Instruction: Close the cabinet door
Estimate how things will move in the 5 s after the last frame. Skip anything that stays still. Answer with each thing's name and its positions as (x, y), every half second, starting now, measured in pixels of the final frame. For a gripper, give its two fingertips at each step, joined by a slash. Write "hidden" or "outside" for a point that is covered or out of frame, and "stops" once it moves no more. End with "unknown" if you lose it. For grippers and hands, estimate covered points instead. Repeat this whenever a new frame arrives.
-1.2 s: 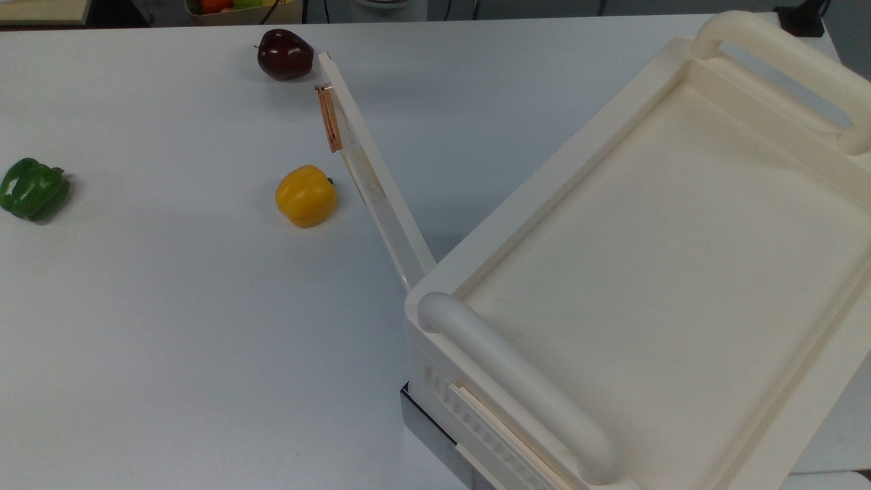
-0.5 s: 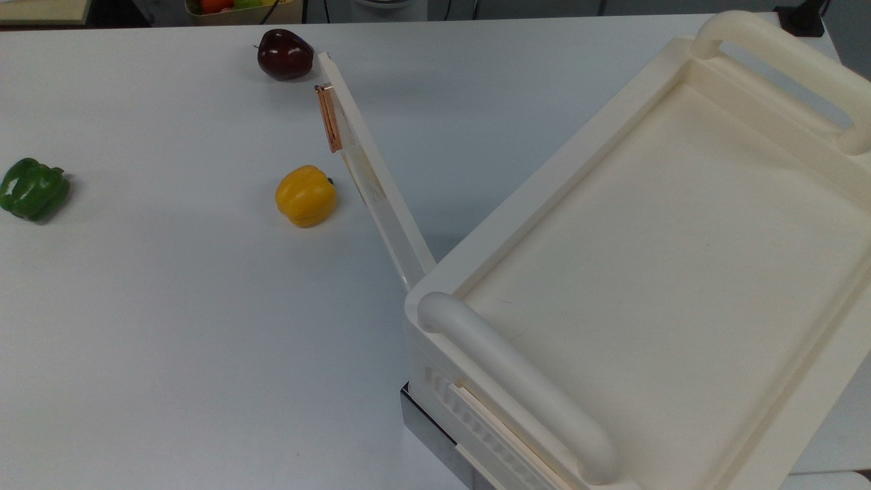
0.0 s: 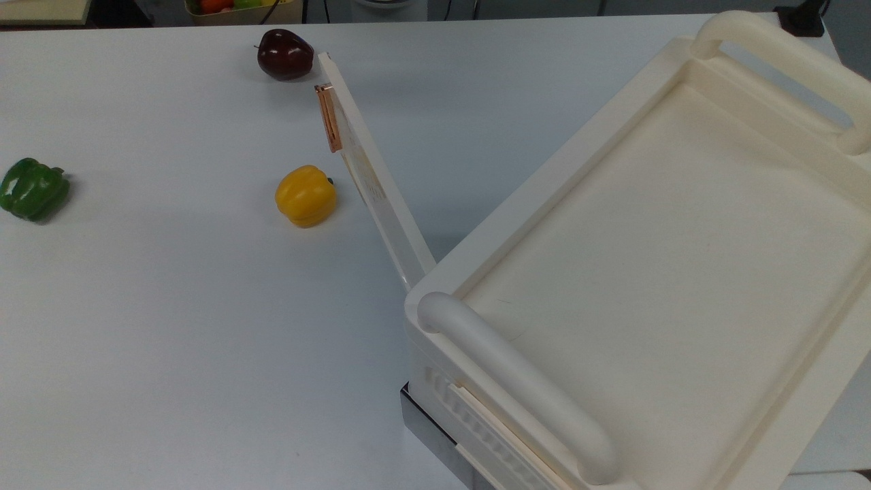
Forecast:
white cabinet door with copper handle: (374, 182) (374, 182) (374, 182) (374, 182) (374, 182) (374, 182) (374, 182) (374, 182) (374, 182) (374, 182) (392, 177)
black robot gripper: outside outside outside outside outside outside outside outside (260, 48)/(267, 45) (285, 104)/(292, 102) (302, 145)/(311, 142)

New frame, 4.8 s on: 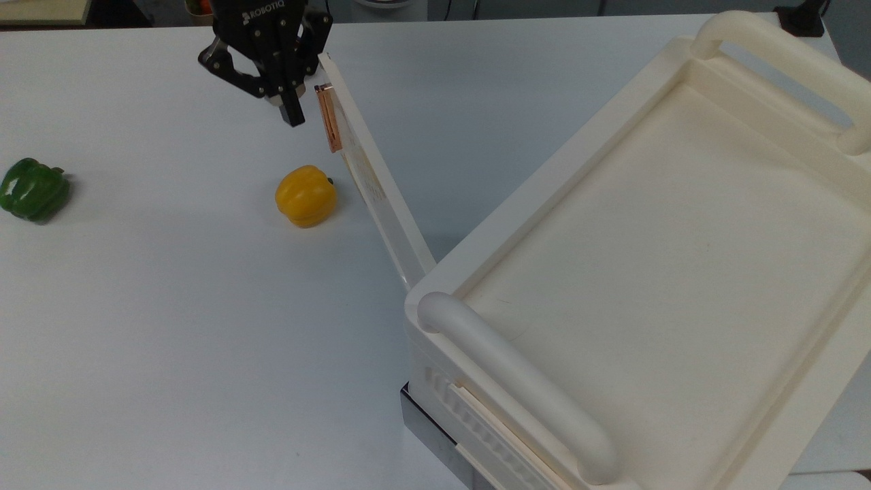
white cabinet door with copper handle: (374, 182) (421, 169) (461, 169) (507, 178) (535, 192) hidden hidden hidden hidden hidden hidden
black robot gripper: (293, 124)/(301, 121) (321, 177)/(331, 174) (410, 175)/(420, 172) (476, 169)/(485, 168) (537, 173)/(547, 172) (560, 184)/(569, 183) (540, 184)/(549, 182) (456, 93)/(465, 91) (339, 26)/(348, 24) outside outside

